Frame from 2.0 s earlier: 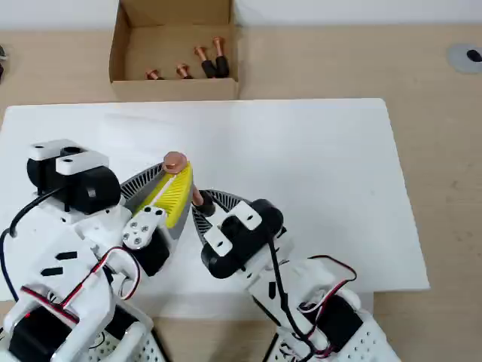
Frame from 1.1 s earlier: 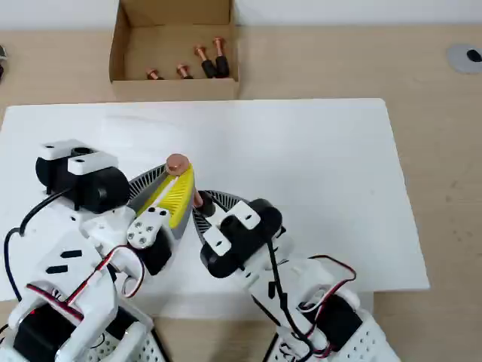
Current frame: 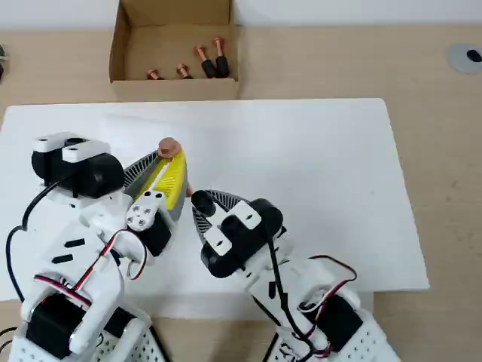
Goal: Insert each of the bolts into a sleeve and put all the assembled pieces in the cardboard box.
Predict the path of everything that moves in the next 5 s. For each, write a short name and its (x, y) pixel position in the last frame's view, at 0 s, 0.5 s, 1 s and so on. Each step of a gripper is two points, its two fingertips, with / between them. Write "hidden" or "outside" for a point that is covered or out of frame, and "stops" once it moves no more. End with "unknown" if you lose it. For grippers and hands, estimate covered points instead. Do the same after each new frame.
copper bolt: (178, 167) (177, 169) (177, 171) (177, 174) (180, 175) (188, 171) (198, 190) (214, 188) (220, 174) hidden hidden
black sleeve: (203, 203) (204, 203) (204, 202) (204, 202) (204, 202) (204, 203) (209, 201) (217, 197) (224, 183) hidden hidden
left gripper: (165, 151)/(182, 149) (163, 151)/(180, 150) (160, 154)/(177, 152) (161, 156)/(178, 154) (166, 158)/(183, 157) (175, 155)/(191, 153) (186, 181)/(202, 182) (182, 200)/(195, 204) (121, 177)/(142, 179) (101, 186)/(119, 184) (82, 195)/(98, 189)
right gripper: (193, 204)/(204, 191) (193, 204)/(204, 190) (193, 204)/(204, 190) (193, 204)/(204, 189) (193, 204)/(204, 189) (192, 204)/(204, 189) (199, 201)/(209, 186) (205, 193)/(220, 176) (207, 165)/(223, 150) (194, 102)/(209, 90) (181, 44)/(197, 34)

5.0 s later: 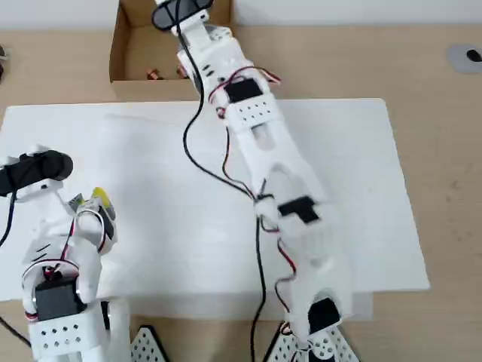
assembled bolt and sleeve: hidden hidden (204, 63) (191, 65) stops
left gripper: (81, 195)/(98, 189) (86, 203)/(102, 198) (86, 203)/(102, 198) (93, 208)/(109, 202) (119, 216)/(132, 214) (139, 212)/(150, 214) stops
right gripper: (181, 44)/(197, 33) (191, 50)/(209, 43) (204, 54)/(221, 50) (214, 51)/(240, 46) (272, 56)/(302, 49) (346, 95)/(385, 89) (315, 191)/(349, 186) (308, 210)/(330, 205) (307, 214)/(325, 210) stops

